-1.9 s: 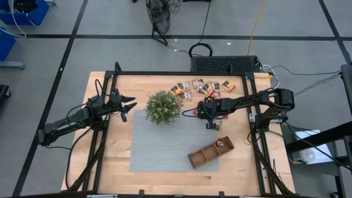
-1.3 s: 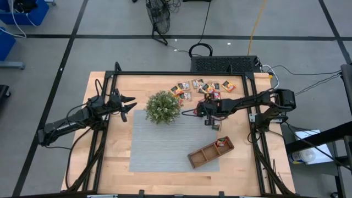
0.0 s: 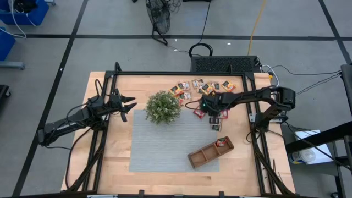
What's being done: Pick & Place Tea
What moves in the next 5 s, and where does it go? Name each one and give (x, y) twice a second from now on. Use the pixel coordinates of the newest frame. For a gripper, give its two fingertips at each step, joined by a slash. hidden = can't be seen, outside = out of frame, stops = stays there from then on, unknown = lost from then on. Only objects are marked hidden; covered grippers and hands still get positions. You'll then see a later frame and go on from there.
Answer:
red tea packet: (199, 113) (199, 112) (199, 115) (200, 118) (200, 120) (200, 120) (200, 120) (200, 120) (201, 122) (202, 124) (203, 125)
robot's right gripper: (210, 111)/(210, 108) (210, 112)/(210, 112) (207, 117)/(207, 117) (204, 119)/(204, 119) (203, 126)/(203, 126) (206, 119)/(207, 116) (203, 118)/(204, 110) (202, 121)/(203, 114) (204, 123)/(205, 115) (205, 123)/(206, 118) (205, 121)/(205, 120)

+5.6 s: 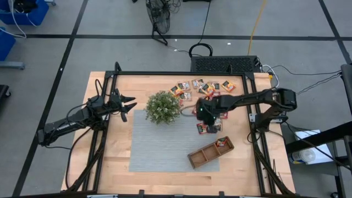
robot's right gripper: (203, 125)/(203, 124) (206, 128)/(204, 120) (207, 129)/(207, 121) (208, 130)/(207, 122) (209, 131)/(208, 123) (209, 129)/(208, 124) (205, 125)/(205, 125) (200, 117)/(200, 116) (199, 120)/(199, 113) (198, 117)/(198, 111) (196, 117)/(196, 111)

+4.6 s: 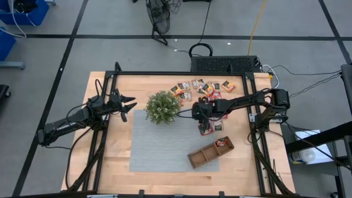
red tea packet: hidden hidden hidden hidden (205, 114) (220, 135) (224, 138) (223, 141) (222, 142) (222, 142) hidden
robot's right gripper: (197, 118)/(197, 112) (196, 117)/(196, 111) (197, 115)/(197, 113) (197, 113)/(197, 113) (206, 120)/(206, 120) (220, 141)/(220, 140) (224, 144)/(224, 143) (223, 150)/(223, 147) (223, 152)/(222, 147) (222, 147)/(222, 146) (224, 148)/(224, 148)

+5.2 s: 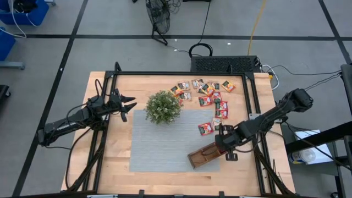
robot's right gripper: (224, 148)/(224, 148) (225, 150)/(225, 150) (225, 150)/(225, 150) (221, 146)/(221, 146) (219, 144)/(219, 144) (220, 146)/(220, 146) (219, 146)/(219, 146) (219, 145)/(219, 145) (215, 143)/(215, 143) (209, 138)/(209, 138) (204, 112)/(204, 112)

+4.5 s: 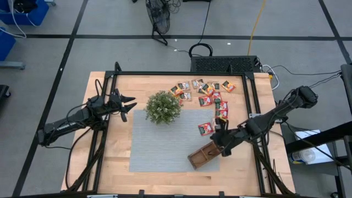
robot's right gripper: (209, 138)/(209, 138) (204, 113)/(204, 113) (210, 98)/(210, 98) (214, 104)/(215, 98) (215, 104)/(216, 98) (215, 103)/(216, 98) (215, 101)/(215, 101) (213, 105)/(213, 105) (209, 102)/(209, 102) (206, 99)/(209, 96) (204, 102)/(208, 98)

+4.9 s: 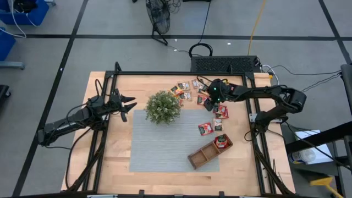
red tea packet: (203, 101) (203, 101) (203, 101) (203, 101) (203, 101) hidden hidden (212, 122) (219, 135) (221, 140) (221, 140)
robot's right gripper: (204, 102)/(208, 97) (205, 102)/(210, 97) (200, 105)/(204, 100) (205, 101)/(207, 95) (204, 106)/(205, 100) (205, 104)/(205, 103) (202, 109)/(202, 109) (217, 130)/(217, 130) (222, 143)/(222, 143) stops

